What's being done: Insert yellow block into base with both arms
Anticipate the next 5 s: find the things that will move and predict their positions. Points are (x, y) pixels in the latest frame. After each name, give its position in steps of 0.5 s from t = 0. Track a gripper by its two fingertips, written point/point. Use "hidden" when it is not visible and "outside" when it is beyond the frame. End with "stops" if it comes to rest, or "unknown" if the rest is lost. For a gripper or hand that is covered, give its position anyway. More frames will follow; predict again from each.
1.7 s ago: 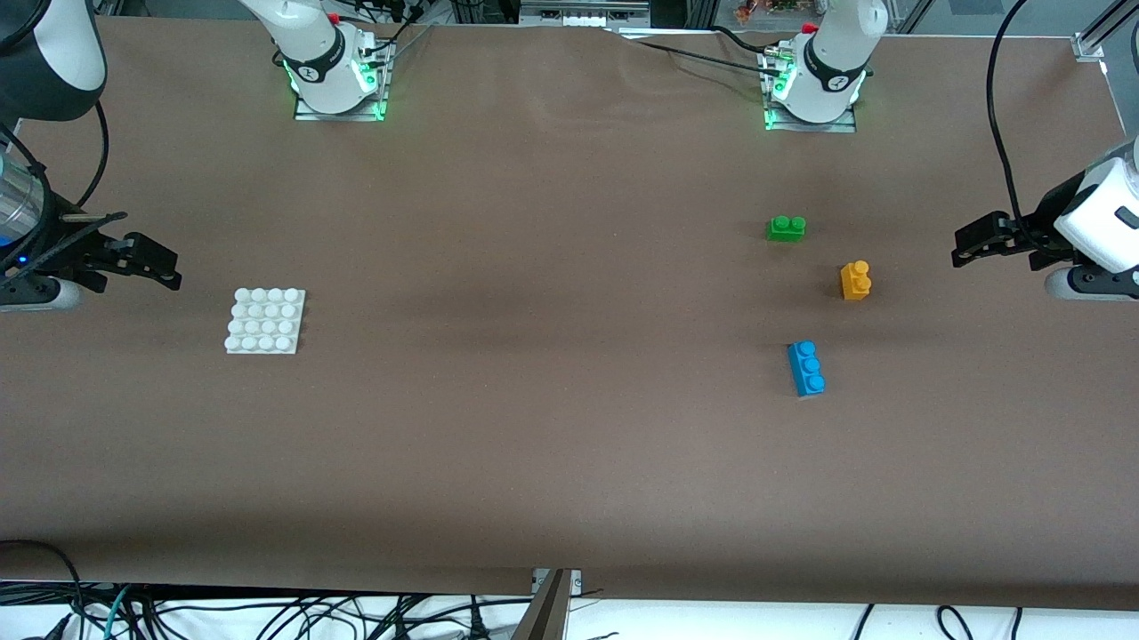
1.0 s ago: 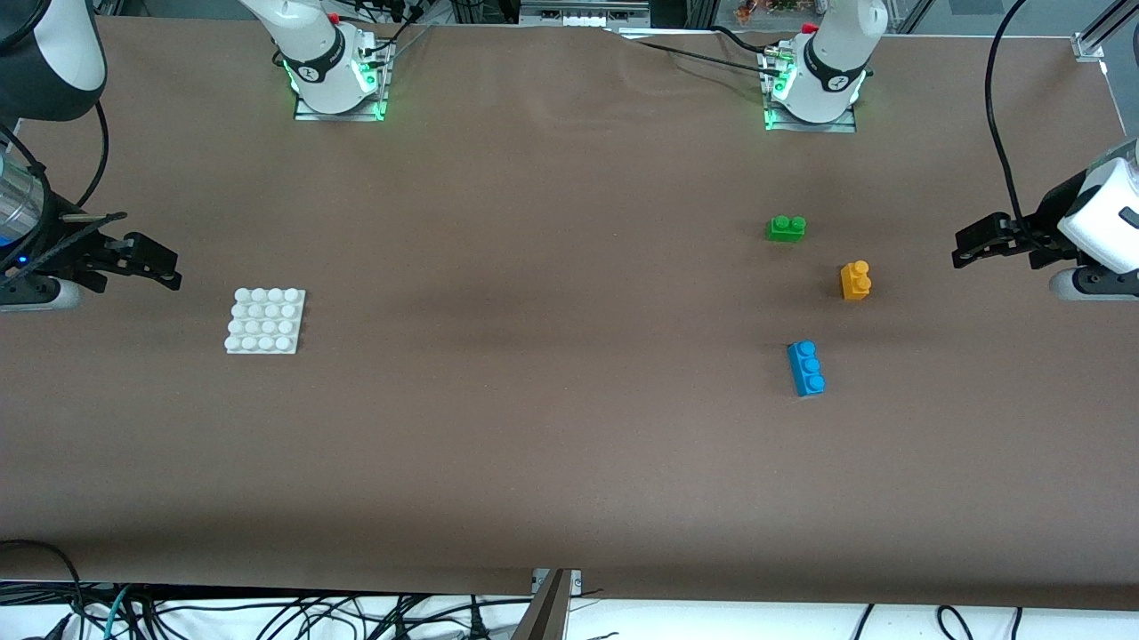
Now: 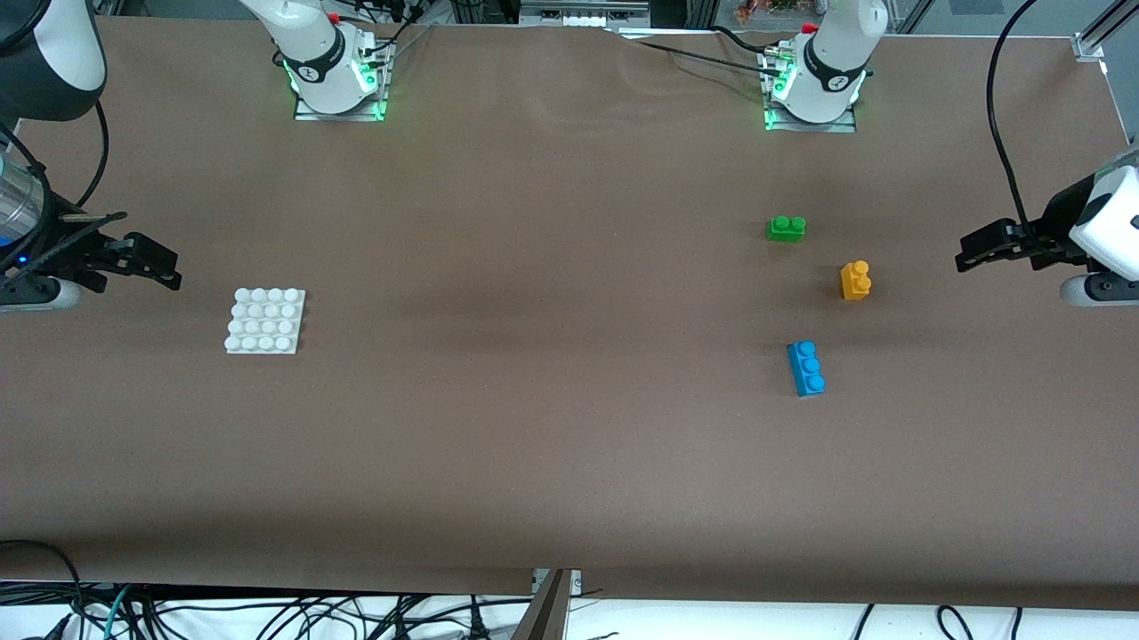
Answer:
robot's left gripper: (959, 265)/(1028, 263) (956, 271)/(1024, 267) (956, 271)/(1023, 268) (955, 271)/(1022, 268) (954, 271)/(1022, 268) (952, 273)/(1019, 270) (952, 294)/(1018, 290) (916, 310)/(975, 309) (865, 313)/(915, 316) (851, 308)/(900, 311) (842, 292)/(889, 297)
robot's right gripper: (106, 286)/(175, 284) (106, 286)/(175, 284) (106, 286)/(175, 284) (106, 286)/(175, 284) (117, 288)/(184, 285) (131, 279)/(191, 264) (148, 283)/(199, 260) (195, 287)/(237, 261) (199, 296)/(236, 267) (205, 303)/(242, 275) (209, 305)/(245, 277)

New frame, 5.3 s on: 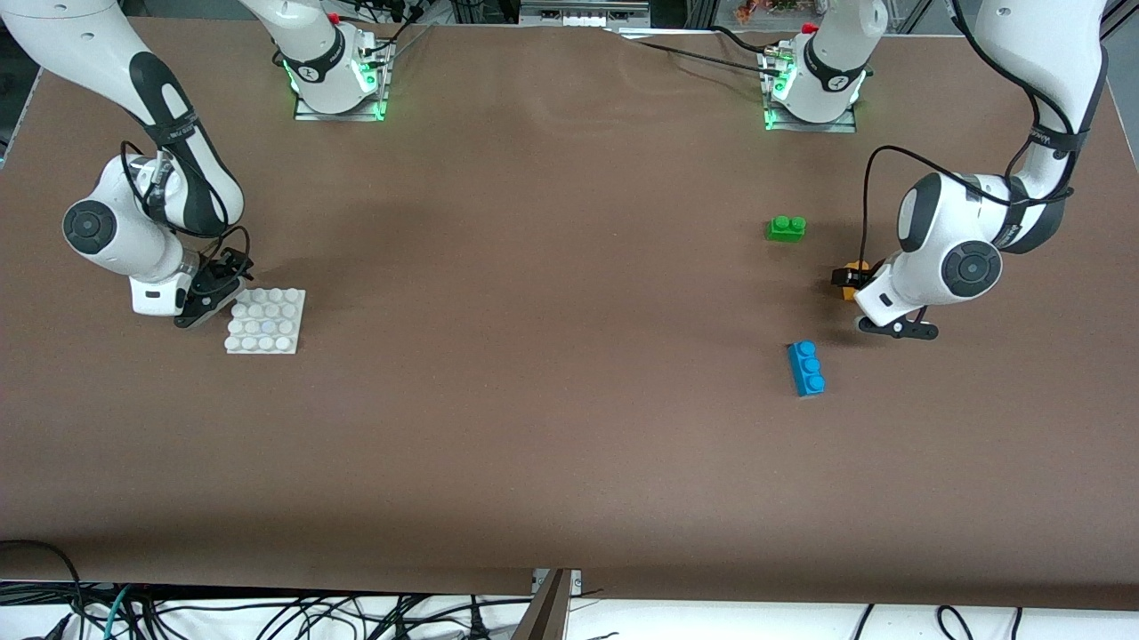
yellow block: (856, 279) (856, 279) (856, 279) (856, 279) (856, 279) hidden (858, 288) (848, 289) (835, 290) hidden hidden
robot's left gripper: (841, 282)/(888, 287) (840, 275)/(888, 281) (837, 275)/(883, 280) (838, 276)/(883, 280) (845, 279)/(866, 281) (848, 285)/(866, 286) (853, 298)/(873, 299) (849, 297)/(868, 297) (813, 295)/(831, 294) (808, 301)/(826, 299) (822, 304)/(841, 303)
robot's right gripper: (210, 306)/(246, 278) (220, 312)/(256, 283) (219, 312)/(255, 284) (218, 313)/(253, 283) (221, 311)/(251, 285) (225, 310)/(251, 288) (233, 310)/(256, 291) (235, 308)/(251, 296) stops

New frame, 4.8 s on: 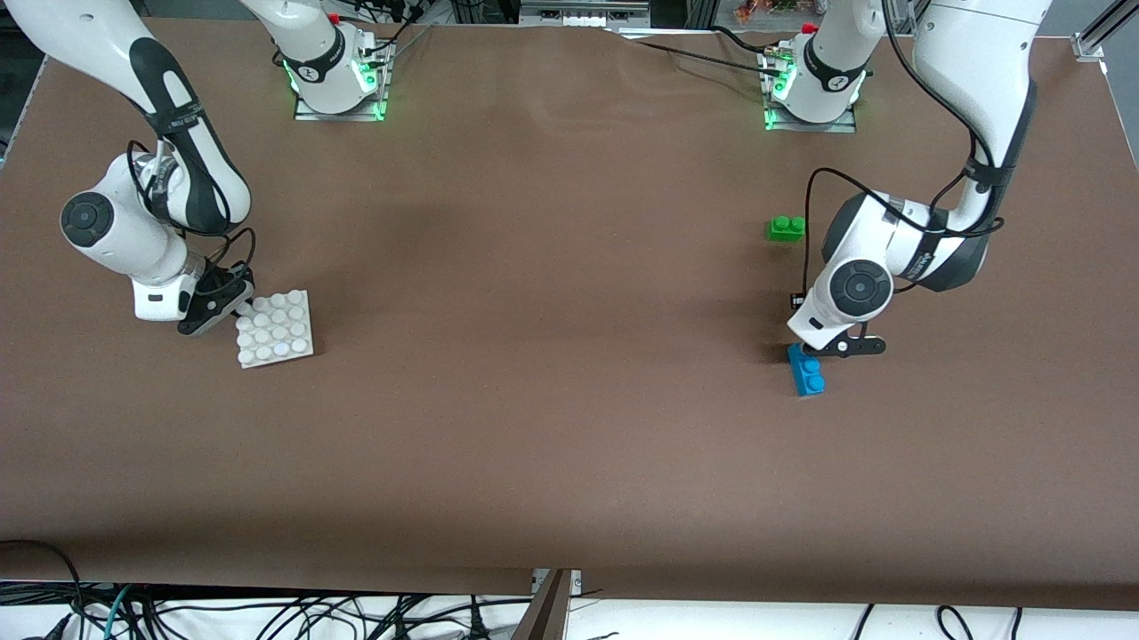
white studded base plate: (274, 329) (298, 331) (332, 332) (403, 327) (475, 323) (508, 324) (519, 326) stops
yellow block: hidden hidden (845, 302) (837, 294) (829, 285) hidden hidden hidden hidden hidden hidden
robot's left gripper: (817, 303)/(835, 302) (829, 303)/(848, 301) (838, 297)/(858, 295) (838, 290)/(858, 288) (828, 281)/(848, 279) (754, 263)/(774, 260) (678, 256)/(698, 253) (645, 267)/(665, 264) (604, 269)/(623, 267) (566, 268)/(584, 266) (540, 284)/(558, 280)
robot's right gripper: (236, 313)/(249, 303) (235, 314)/(248, 304) (292, 313)/(305, 303) (380, 301)/(393, 292) (453, 301)/(466, 292) (475, 305)/(488, 296) (487, 306)/(499, 298) (475, 313)/(510, 292) (450, 322)/(492, 299) (359, 335)/(410, 317) (241, 334)/(305, 325)

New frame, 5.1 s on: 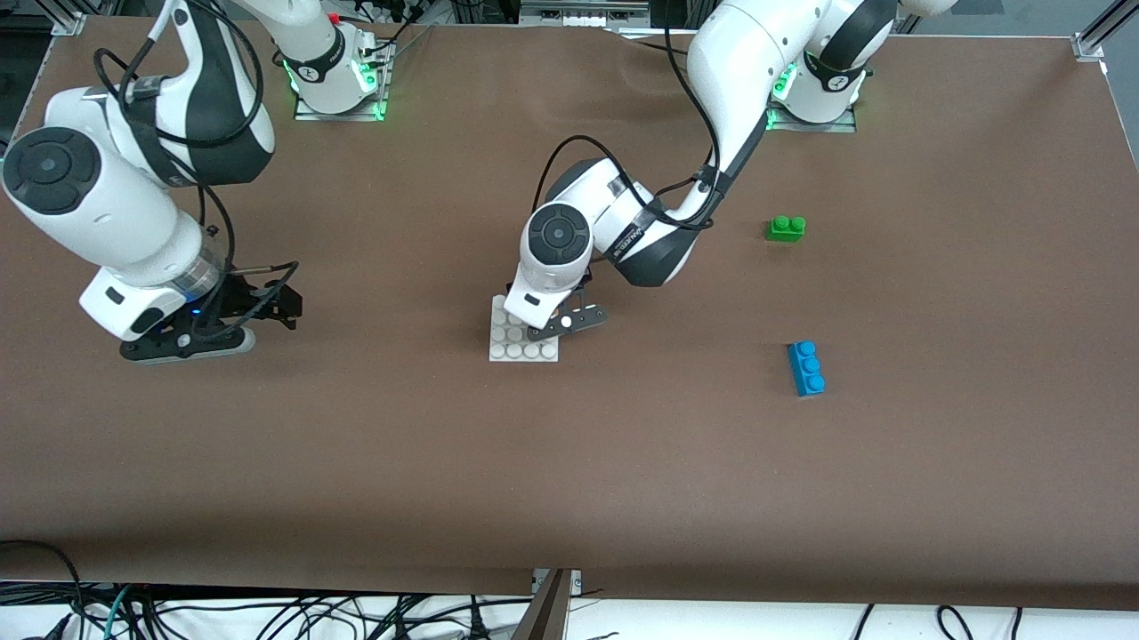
robot's left gripper: (536, 295)/(554, 290) (519, 309)/(536, 304) (521, 311)/(538, 307) (519, 311)/(536, 309) (528, 312)/(545, 311) (543, 313)/(560, 311) (539, 312)/(557, 309) (519, 309)/(537, 306) (514, 313)/(532, 315) (530, 314)/(548, 317) (529, 311)/(546, 314)
robot's right gripper: (223, 331)/(288, 323) (156, 309)/(226, 307) (118, 296)/(189, 298) (75, 270)/(148, 275) (73, 255)/(141, 258) stops

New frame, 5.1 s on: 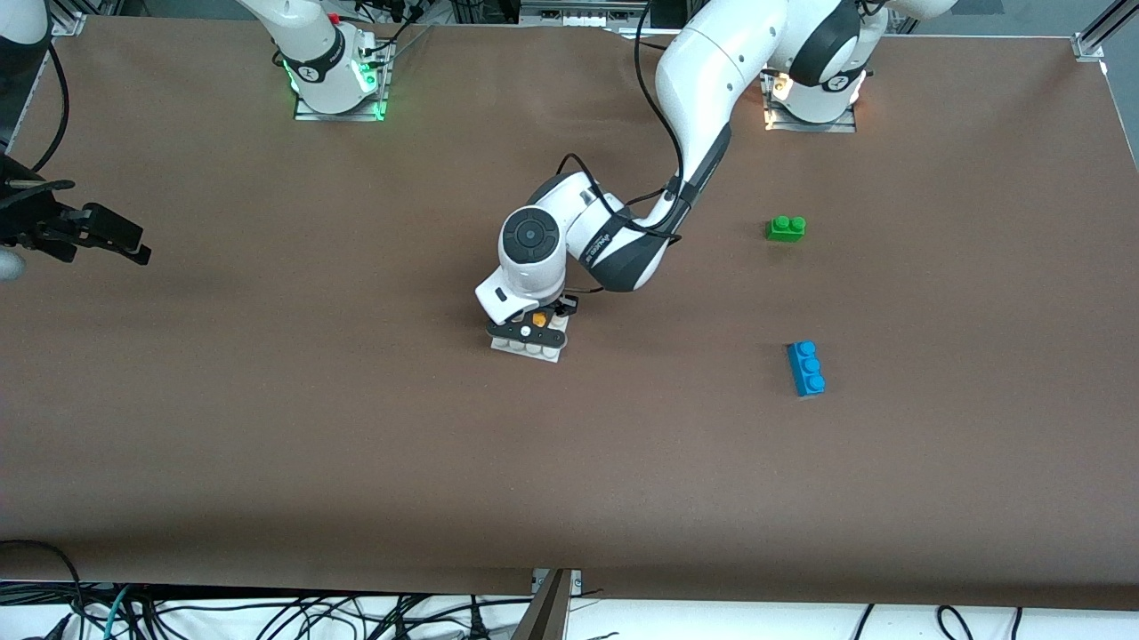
robot's left gripper: (528, 311)/(545, 314) (528, 311)/(545, 314) (528, 313)/(545, 316) (530, 317)/(547, 320) (522, 317)/(558, 322) (529, 314)/(579, 318) (621, 321)/(677, 314) (736, 364)/(794, 346) (863, 355)/(926, 343) (915, 309)/(978, 303) (907, 279)/(972, 276)

